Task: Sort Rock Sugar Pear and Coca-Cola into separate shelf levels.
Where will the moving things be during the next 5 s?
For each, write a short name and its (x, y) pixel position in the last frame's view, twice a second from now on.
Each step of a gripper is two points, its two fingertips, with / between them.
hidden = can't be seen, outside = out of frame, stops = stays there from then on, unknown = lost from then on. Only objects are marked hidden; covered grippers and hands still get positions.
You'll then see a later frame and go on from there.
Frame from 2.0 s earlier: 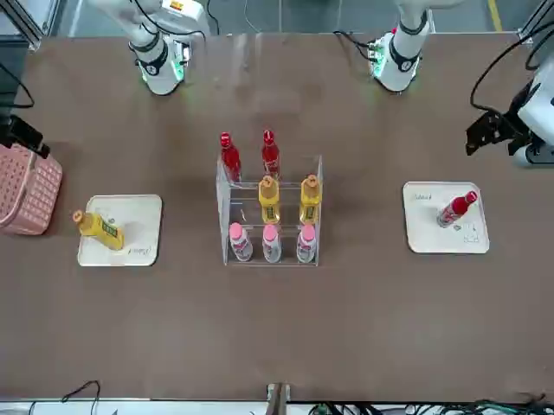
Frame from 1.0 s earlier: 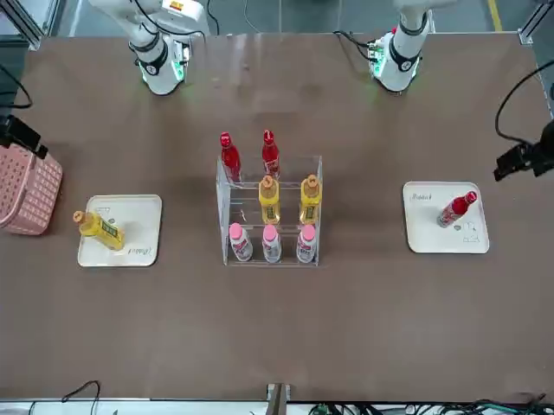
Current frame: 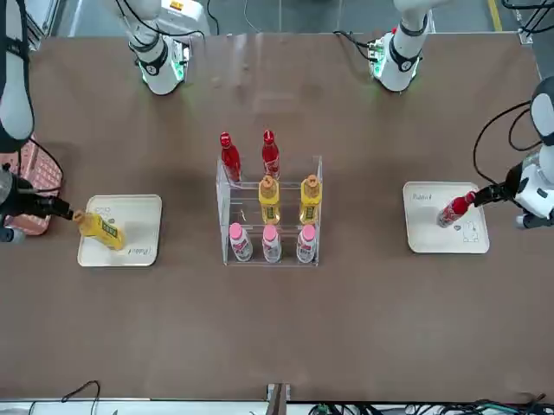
yellow pear drink bottle: (100, 230) (100, 230) (100, 230) (100, 230) (100, 230) (100, 230) (102, 229) (98, 216) (122, 196) (153, 183) (182, 185)
red Coca-Cola bottle: (455, 210) (455, 210) (455, 210) (455, 210) (445, 197) (435, 184) (399, 163) (348, 139) (319, 156) (312, 161) (312, 158)
left gripper: (71, 219)/(72, 210) (77, 219)/(78, 210) (83, 220)/(83, 211) (89, 220)/(89, 211) (88, 221)/(88, 212) (88, 221)/(88, 213) (88, 220)/(88, 212) (81, 206)/(81, 198) (106, 182)/(106, 173) (132, 164)/(140, 157) (162, 165)/(174, 159)
right gripper: (473, 195)/(475, 206) (469, 195)/(472, 205) (466, 194)/(469, 205) (462, 194)/(467, 204) (452, 177)/(458, 187) (442, 161)/(449, 169) (402, 137)/(412, 143) (348, 115)/(358, 120) (317, 137)/(327, 141) (308, 144)/(318, 148) (306, 139)/(316, 143)

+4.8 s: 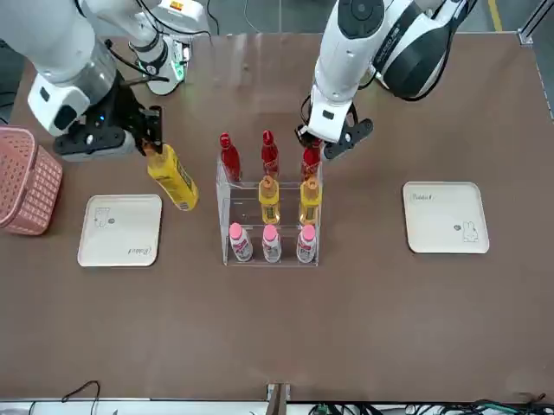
yellow pear drink bottle: (171, 176) (198, 197) (208, 199) (217, 199) (226, 199) (233, 201) (235, 202) stops
left gripper: (147, 155)/(161, 150) (183, 180)/(193, 174) (193, 182)/(202, 176) (205, 185)/(212, 178) (217, 187)/(222, 179) (226, 192)/(231, 183) (230, 194)/(234, 185) (232, 196)/(234, 184) (206, 210)/(208, 197) (142, 224)/(143, 213) (77, 215)/(80, 206)
right gripper: (306, 144)/(316, 148) (306, 131)/(317, 136) (304, 133)/(315, 137) (303, 137)/(314, 142) (302, 142)/(313, 147) (301, 144)/(313, 149) (299, 150)/(312, 155) (339, 166)/(346, 175) (408, 186)/(412, 196) (468, 182)/(472, 191) (484, 159)/(487, 169)

